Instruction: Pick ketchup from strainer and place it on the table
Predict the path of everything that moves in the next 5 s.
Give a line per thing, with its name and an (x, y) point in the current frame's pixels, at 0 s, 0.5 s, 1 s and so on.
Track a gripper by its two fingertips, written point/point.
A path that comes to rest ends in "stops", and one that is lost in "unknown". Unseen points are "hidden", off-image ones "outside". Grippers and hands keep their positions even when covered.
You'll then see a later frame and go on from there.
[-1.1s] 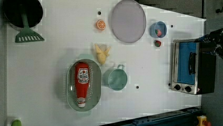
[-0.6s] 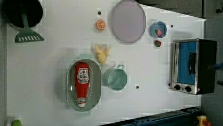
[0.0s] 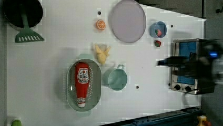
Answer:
red ketchup bottle: (82, 83) (82, 83) (82, 83) (82, 83) (82, 83) (87, 84) (95, 86) (106, 88) (137, 70) (170, 57) (172, 58)
robot gripper: (157, 63)/(173, 73) (124, 71)/(135, 79) (90, 80)/(96, 85) (80, 81)/(87, 84) (78, 79)/(88, 81) (81, 80)/(93, 80) (89, 82)/(102, 83) (99, 84)/(113, 85) (130, 65)/(144, 66) (163, 50)/(177, 51) (167, 52)/(180, 53)

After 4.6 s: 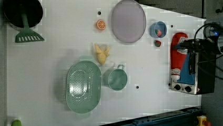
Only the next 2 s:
red ketchup bottle: (179, 55) (170, 60) (158, 64) (148, 68) (143, 71)
robot gripper: (172, 47)/(186, 48) (165, 54)/(177, 55) (155, 59)/(165, 61) (145, 62)/(155, 65) (141, 65)/(150, 69)

